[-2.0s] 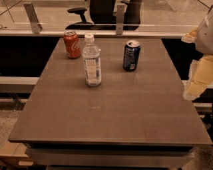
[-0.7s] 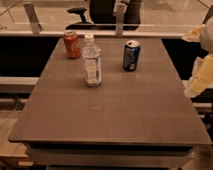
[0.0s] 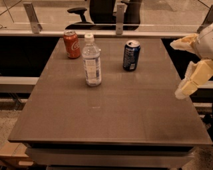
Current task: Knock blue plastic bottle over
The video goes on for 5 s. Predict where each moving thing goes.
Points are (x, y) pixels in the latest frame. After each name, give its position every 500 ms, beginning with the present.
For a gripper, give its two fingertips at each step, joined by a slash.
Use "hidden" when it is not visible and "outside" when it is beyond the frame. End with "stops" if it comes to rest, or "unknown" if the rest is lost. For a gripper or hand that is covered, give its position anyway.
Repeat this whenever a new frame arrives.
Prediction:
robot gripper with yellow fingers: (178, 96)/(171, 44) (175, 96)/(170, 45) (165, 98)/(164, 47) (144, 99)/(150, 47) (126, 97)/(139, 48) (115, 93)/(131, 50) (111, 90)/(127, 50) (105, 87)/(121, 47) (99, 86)/(113, 48) (93, 86)/(106, 49) (90, 86)/(102, 50)

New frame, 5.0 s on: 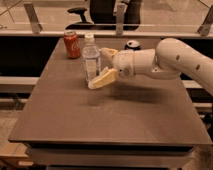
clear plastic water bottle with blue label: (92, 62) (92, 62) (91, 62) (91, 63) (93, 62) (100, 61) (110, 62) (113, 63) (111, 65) (107, 67) (104, 70)
robot gripper with yellow fingers: (90, 86)/(102, 50) (88, 84)/(100, 48) (84, 78)/(96, 50) (81, 71)/(92, 53) (84, 70)/(95, 52) (90, 69)/(100, 52) (100, 69)/(109, 52) (103, 71)/(109, 54) (103, 74)/(109, 57) (102, 77)/(107, 61) (100, 80)/(105, 65)

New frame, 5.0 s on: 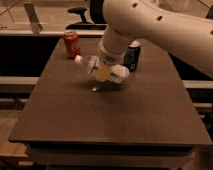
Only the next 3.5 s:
clear plastic water bottle with blue label: (104, 70) (108, 72) (109, 74) (109, 76) (109, 76) (108, 75) stops
robot gripper with yellow fingers: (100, 80)/(105, 65) (105, 83)/(107, 68) (106, 84)/(108, 69) (106, 86)/(108, 71) (106, 86)/(108, 71) (105, 90)/(108, 67) (104, 94)/(108, 64) (103, 97)/(108, 61)

